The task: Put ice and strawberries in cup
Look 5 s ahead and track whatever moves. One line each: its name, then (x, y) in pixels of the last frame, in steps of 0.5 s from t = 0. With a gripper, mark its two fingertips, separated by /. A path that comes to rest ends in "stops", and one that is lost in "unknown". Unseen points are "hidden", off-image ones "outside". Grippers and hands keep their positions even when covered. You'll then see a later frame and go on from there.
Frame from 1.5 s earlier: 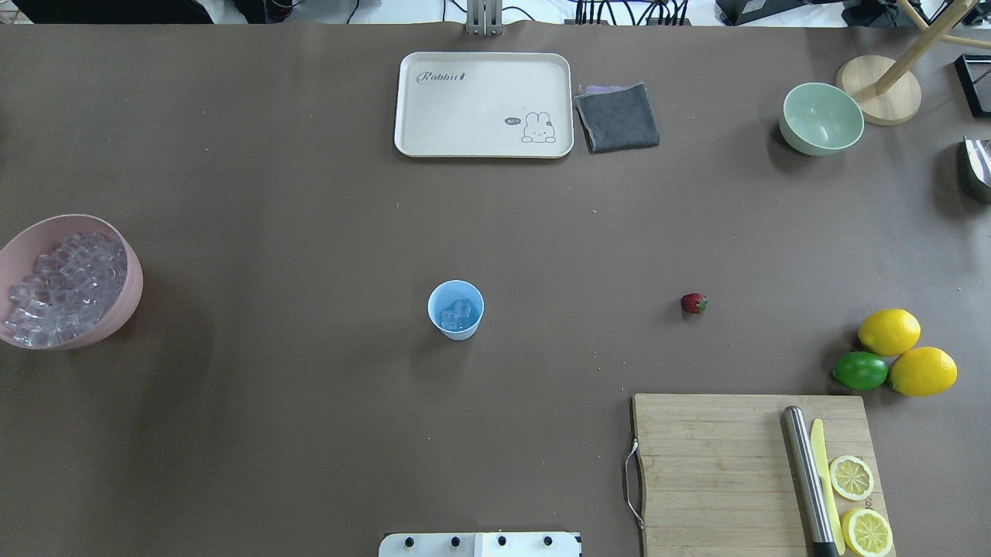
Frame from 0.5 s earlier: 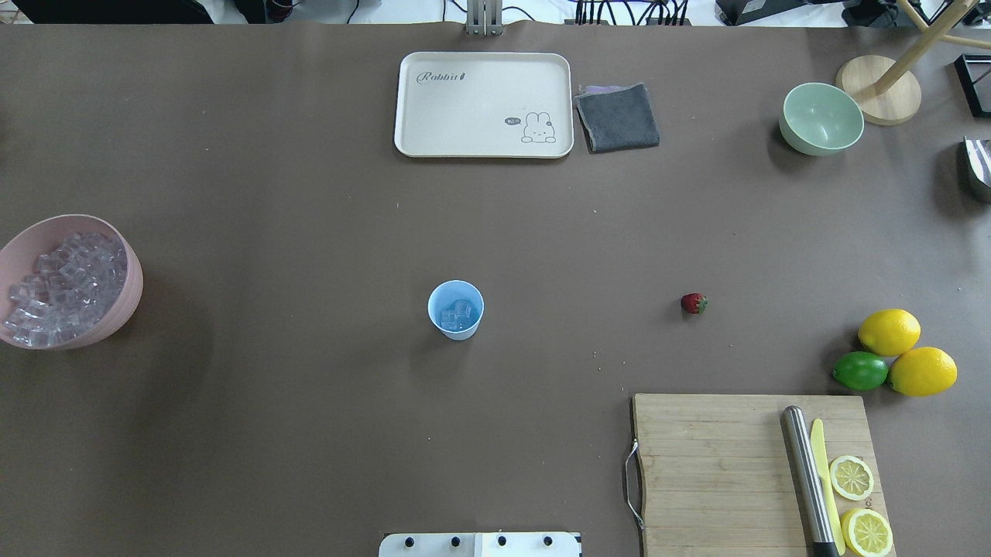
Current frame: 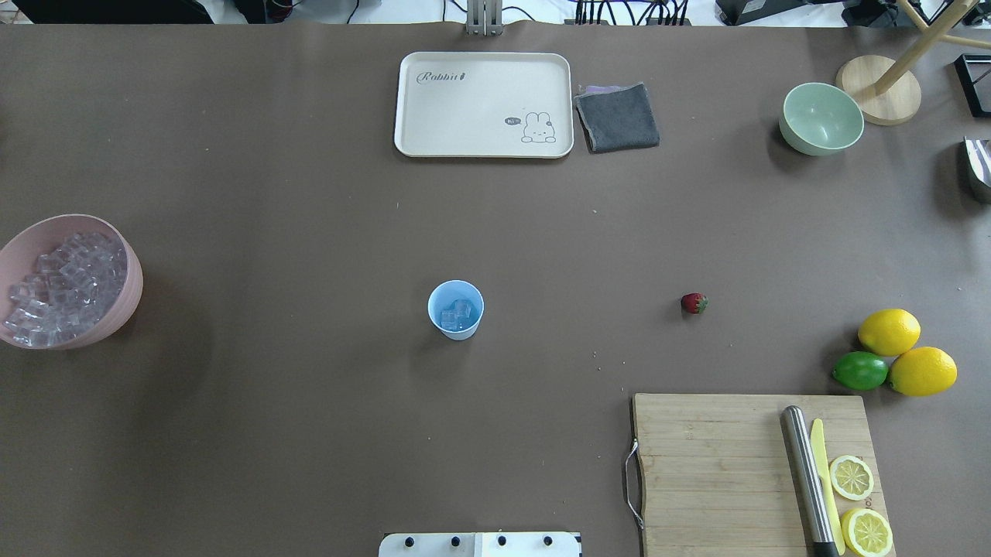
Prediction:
robot's left gripper: outside outside outside outside outside outside outside/(13, 231) outside/(68, 279) (1, 305)/(62, 307) (18, 307)/(54, 308) (28, 311)/(64, 313)

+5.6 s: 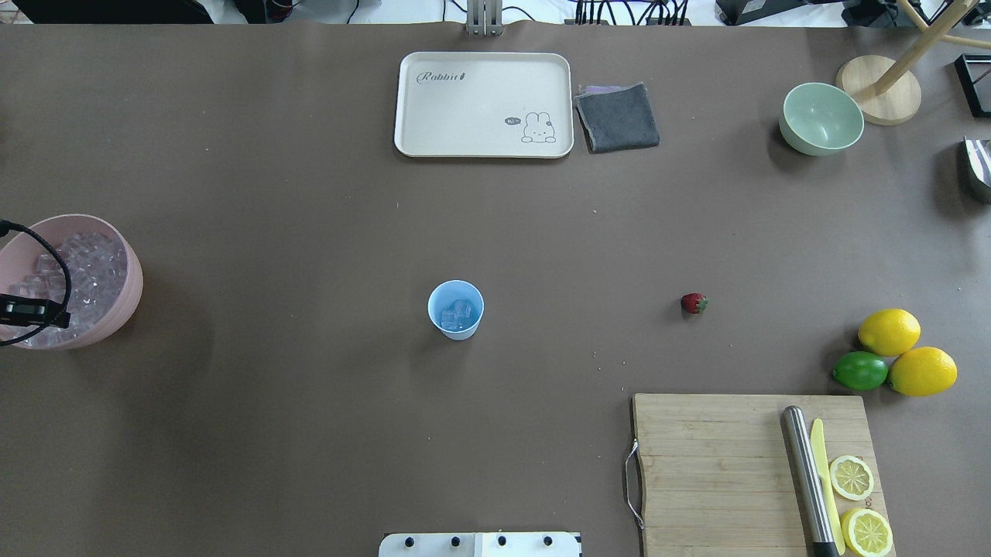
clear ice cube: (54, 330) (54, 330) (54, 330) (54, 332) (53, 332) (48, 320) (79, 265) (198, 206) (363, 261) (436, 297) (455, 301)
robot's left gripper: (30, 317)/(66, 319) (29, 320)/(65, 322) (23, 325)/(60, 327) (31, 330)/(64, 332) (42, 330)/(61, 332) (36, 316)/(55, 318) (58, 267)/(77, 268) (195, 198)/(211, 196) (357, 256)/(373, 253) (423, 288)/(440, 284) (443, 291)/(460, 288)

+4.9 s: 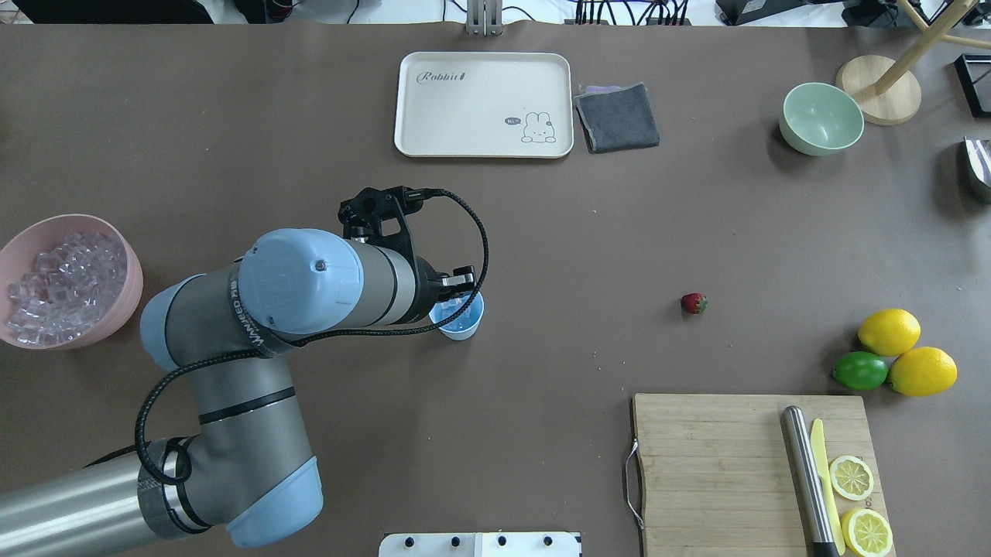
robot's left gripper: (441, 292)/(458, 288) (442, 290)/(460, 287) (418, 293)/(477, 282) (356, 246)/(422, 244) (215, 227)/(283, 235) (58, 237)/(125, 245) (44, 252)/(103, 266) (22, 273)/(84, 275) (24, 285)/(88, 279) (42, 300)/(104, 294) (44, 308)/(105, 303)

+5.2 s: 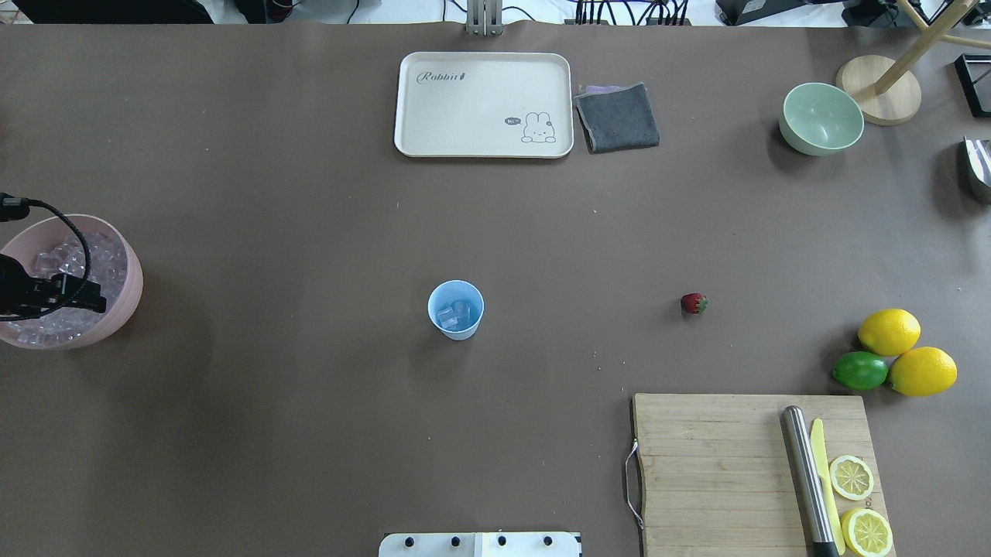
clear ice cube: (85, 313) (85, 313) (85, 313) (85, 316) (85, 316) (85, 318) (82, 319) (79, 319) (68, 314) (62, 284) (111, 220)
robot's left gripper: (42, 310)/(103, 305) (42, 313)/(103, 309) (48, 316)/(105, 312) (58, 317)/(101, 315) (57, 318)/(100, 315) (61, 321)/(101, 318) (72, 321)/(95, 320) (78, 318)/(96, 317) (62, 308)/(80, 309) (52, 278)/(71, 278) (96, 204)/(115, 203)

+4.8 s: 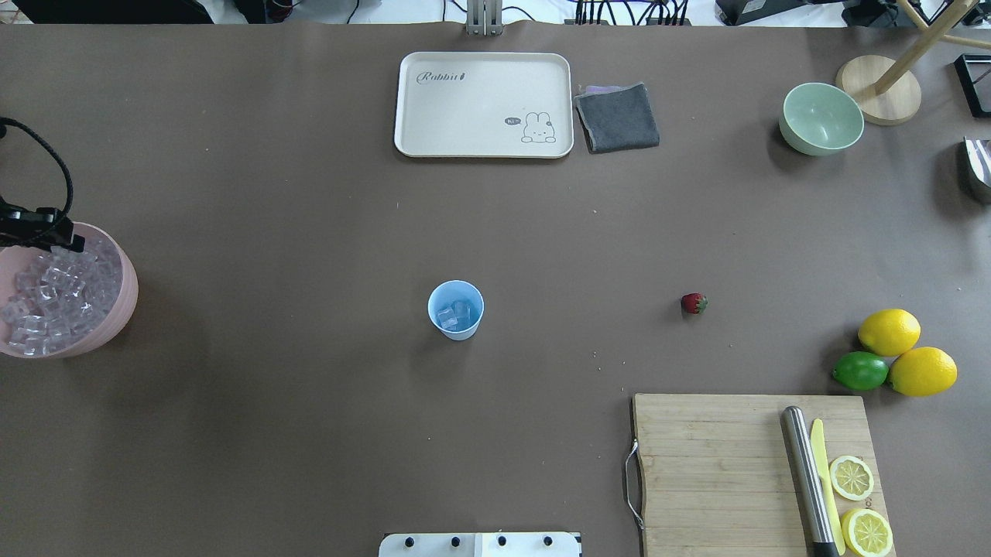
clear ice cube: (67, 252) (155, 188) (301, 228) (420, 266) (448, 285) (459, 305) stops
robot's left gripper: (65, 244)/(83, 244) (148, 180)/(167, 177) (332, 238)/(351, 233) (413, 257)/(431, 254) (447, 274)/(465, 270) (452, 291)/(469, 288) (428, 293)/(482, 284) (351, 240)/(415, 236) (181, 193)/(245, 203) (82, 214)/(143, 228) outside/(48, 255)
robot's right gripper: outside outside outside outside outside outside outside outside outside outside (976, 162)/outside

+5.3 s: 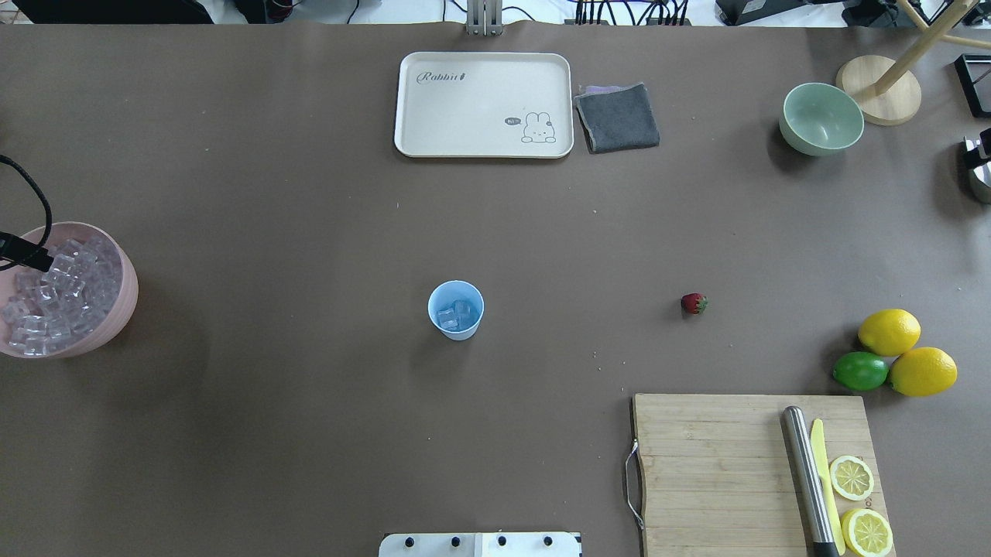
robot's left gripper: outside/(47, 264) (10, 261)/(60, 277) (28, 280)/(71, 298) (11, 294)/(52, 315) (14, 297)/(54, 319) (22, 300)/(58, 319) (29, 305)/(62, 323) (32, 308)/(60, 324) (37, 313)/(55, 323) (48, 316)/(48, 316) (47, 311)/(54, 315)
robot's right gripper: (970, 162)/outside (971, 165)/outside (975, 165)/outside (979, 164)/outside (982, 161)/outside (984, 161)/outside (986, 157)/outside stops

